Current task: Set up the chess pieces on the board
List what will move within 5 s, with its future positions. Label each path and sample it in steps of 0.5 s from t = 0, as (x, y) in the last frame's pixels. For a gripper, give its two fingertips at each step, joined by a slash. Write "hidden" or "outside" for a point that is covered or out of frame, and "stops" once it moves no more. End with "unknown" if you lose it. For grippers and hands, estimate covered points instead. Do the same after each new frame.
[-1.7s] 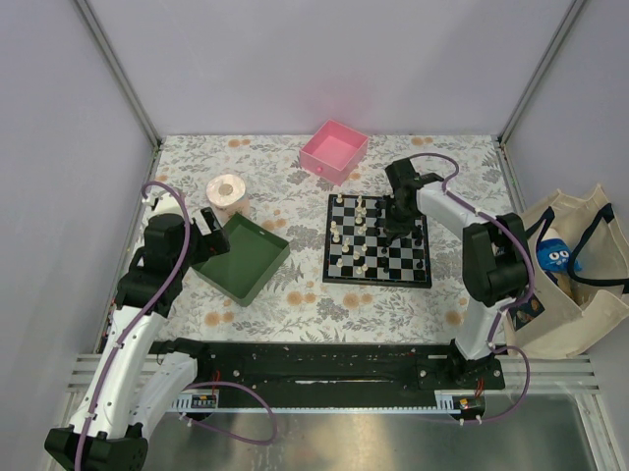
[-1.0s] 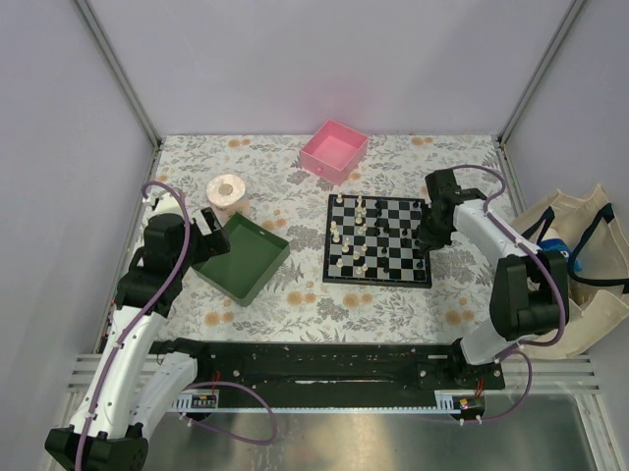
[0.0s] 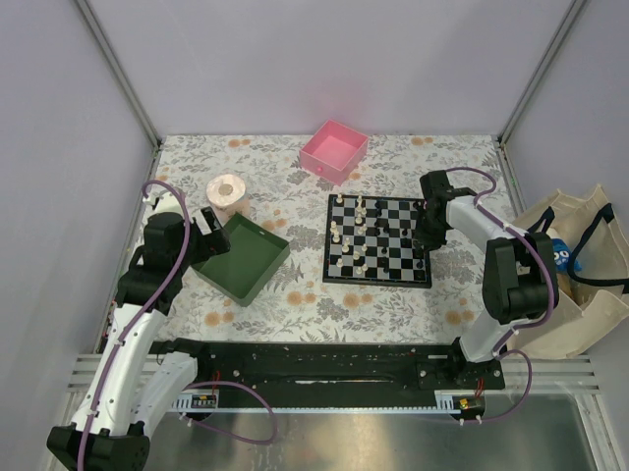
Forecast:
black chess knight: (386, 229) (386, 229) (386, 229) (386, 229) (386, 229) (386, 229) (386, 229) (405, 213) (414, 212) (416, 214) (417, 216)
robot's right gripper: (418, 249)/(423, 250) (414, 232)/(429, 235) (389, 217)/(403, 219) (386, 222)/(400, 223) (384, 223)/(395, 224) (385, 225)/(393, 225) (388, 225)/(390, 225) (403, 208)/(405, 208) (417, 207)/(418, 207) (419, 211)/(421, 212) (419, 216)/(420, 217)

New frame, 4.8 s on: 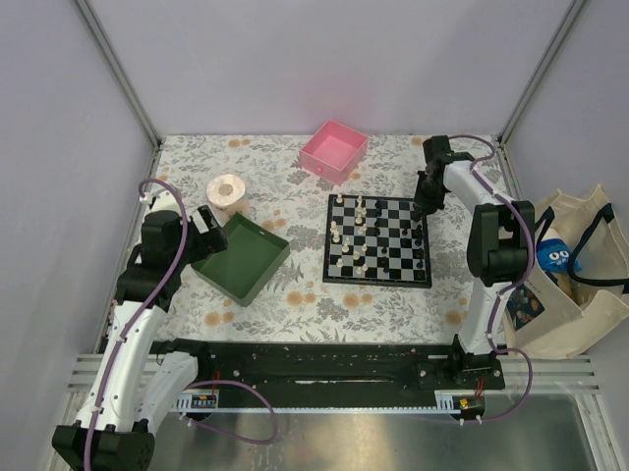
black chess rook: (378, 213) (378, 213) (378, 213) (378, 213) (378, 213) (378, 213) (378, 213) (378, 213) (378, 213) (390, 207) (407, 206)
robot's right gripper: (419, 214)/(421, 215) (419, 218)/(421, 218) (417, 217)/(423, 219) (410, 204)/(422, 208) (382, 204)/(396, 207) (379, 202)/(392, 206) (376, 204)/(387, 207) (377, 208)/(386, 210) (380, 209)/(382, 210) (387, 206)/(387, 207) (415, 206)/(415, 207)

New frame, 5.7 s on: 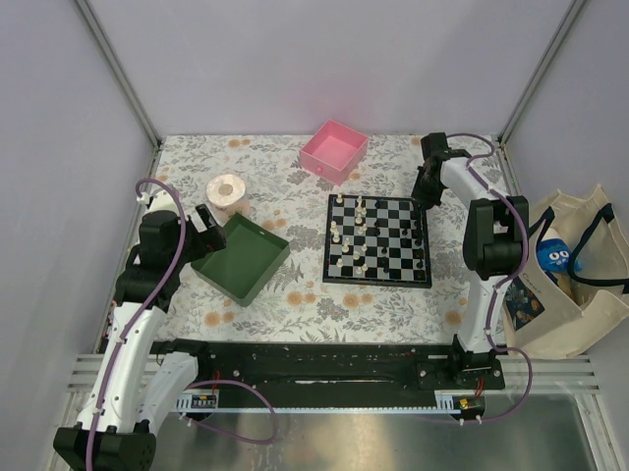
black chess pawn: (384, 250) (384, 250) (384, 250) (384, 250) (384, 250) (384, 250) (384, 250) (384, 250) (389, 251) (398, 251) (406, 252)
robot's left gripper: (189, 242)/(222, 230) (188, 242)/(222, 230) (188, 242)/(222, 230) (190, 242)/(223, 230) (194, 223)/(227, 212) (193, 214)/(226, 203) stops
robot's right gripper: (418, 209)/(419, 209) (420, 210)/(420, 210) (419, 209)/(421, 210) (417, 208)/(423, 210) (417, 194)/(428, 197) (385, 231)/(396, 233) (380, 245)/(390, 246) (382, 248)/(387, 249) (391, 250)/(392, 250) (404, 253)/(405, 253) (406, 251)/(408, 252)

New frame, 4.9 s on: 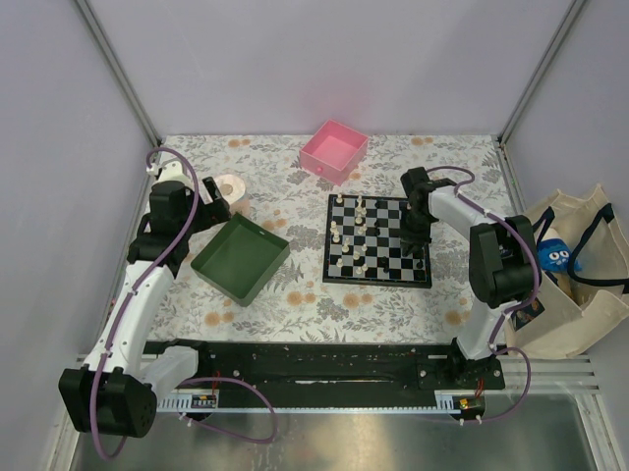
black chess pawn: (384, 261) (384, 261) (384, 261) (384, 261) (384, 261) (390, 262) (401, 263) (407, 264) stops
robot's right gripper: (406, 252)/(407, 252) (405, 250)/(411, 251) (399, 243)/(408, 245) (379, 255)/(390, 256) (382, 258)/(387, 259) (387, 253)/(389, 254) (404, 264)/(405, 264) (407, 262)/(408, 262) (407, 263)/(408, 263) (405, 263)/(412, 264) (397, 256)/(408, 258)

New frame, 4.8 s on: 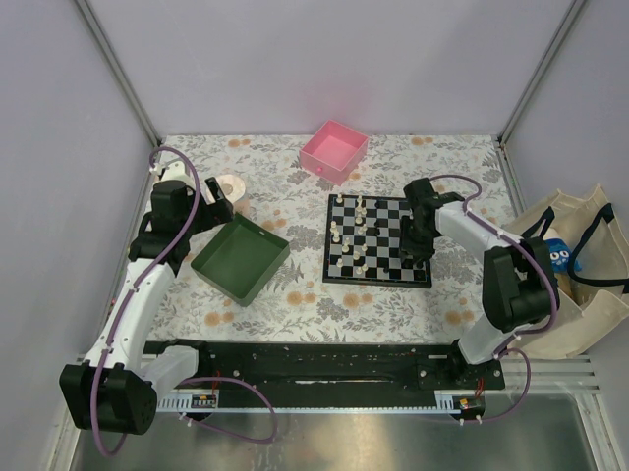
black chess pawn: (386, 269) (386, 269) (388, 268) (392, 267) (405, 273) stops
robot's right gripper: (403, 260)/(414, 262) (384, 262)/(395, 263) (382, 268)/(390, 268) (388, 267)/(389, 267) (406, 273)/(407, 273) (408, 272)/(409, 272) (407, 273)/(410, 274) (402, 263)/(411, 264) (384, 229)/(392, 231) (375, 226)/(384, 227) (376, 230)/(381, 231)

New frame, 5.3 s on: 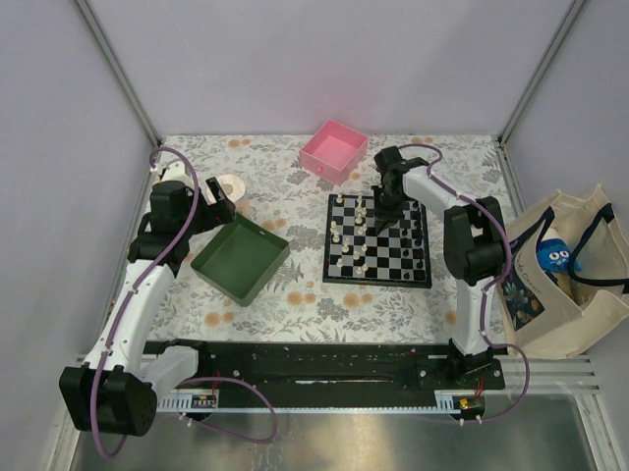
black chess pawn: (378, 232) (395, 227) (403, 223) stops
robot's right gripper: (378, 229)/(379, 230) (395, 224)/(396, 224) (404, 218)/(405, 218) (406, 217)/(408, 217) (406, 219)/(408, 220) (404, 215)/(409, 216) (388, 211)/(399, 213) (373, 215)/(383, 216) (374, 220)/(381, 221) stops

